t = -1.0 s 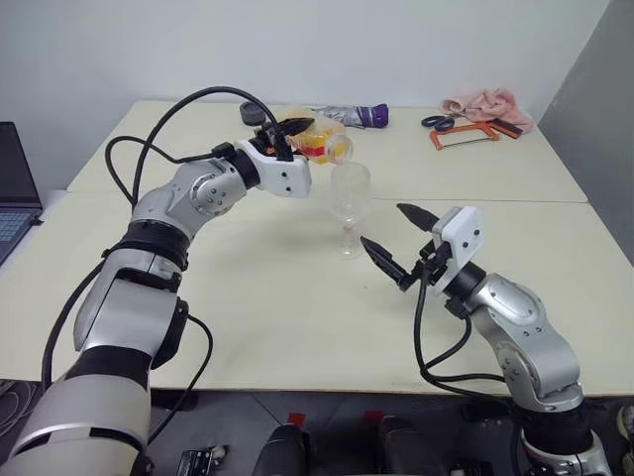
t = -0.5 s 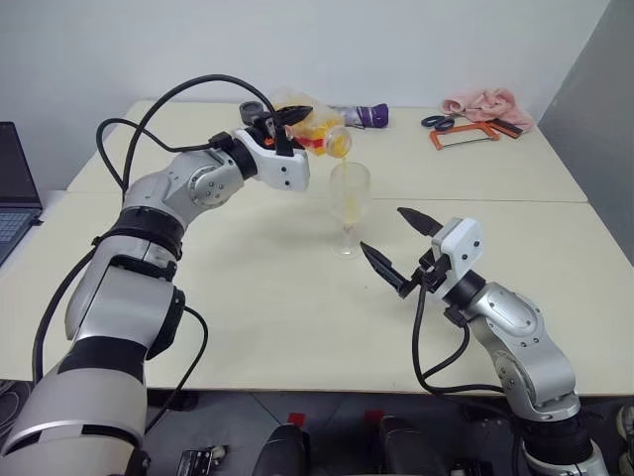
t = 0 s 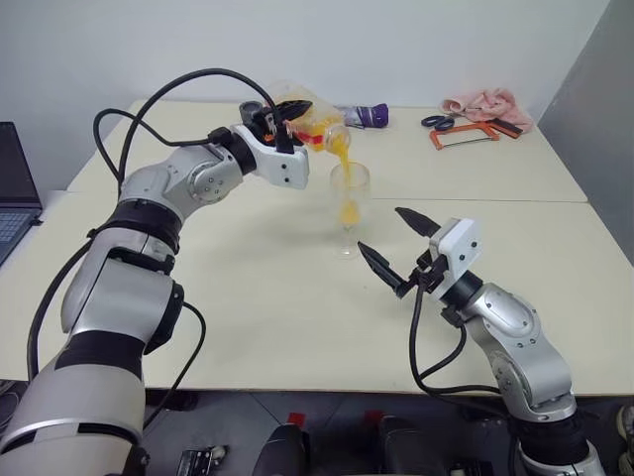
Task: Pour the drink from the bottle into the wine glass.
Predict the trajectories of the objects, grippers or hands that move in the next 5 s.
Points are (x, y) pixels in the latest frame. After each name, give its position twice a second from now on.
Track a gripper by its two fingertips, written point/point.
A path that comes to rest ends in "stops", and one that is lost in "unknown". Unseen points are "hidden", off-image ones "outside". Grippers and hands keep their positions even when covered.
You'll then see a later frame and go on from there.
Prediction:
clear plastic juice bottle: (305, 116) (305, 114) (305, 111) (305, 109) (304, 108) (305, 106) (307, 104) (306, 107) (285, 124) (214, 178) (199, 207)
left gripper: (312, 102)/(305, 132) (314, 100)/(305, 129) (314, 99)/(304, 128) (314, 97)/(304, 127) (314, 96)/(303, 126) (314, 94)/(303, 124) (316, 92)/(305, 121) (310, 94)/(309, 122) (276, 112)/(298, 135) (193, 177)/(227, 181) (178, 205)/(213, 208)
right gripper: (357, 241)/(394, 208) (357, 242)/(396, 211) (356, 243)/(394, 212) (355, 243)/(393, 212) (354, 242)/(393, 212) (353, 242)/(392, 213) (351, 244)/(389, 215) (350, 243)/(388, 213) (342, 244)/(378, 210) (312, 263)/(336, 219) (301, 271)/(324, 227)

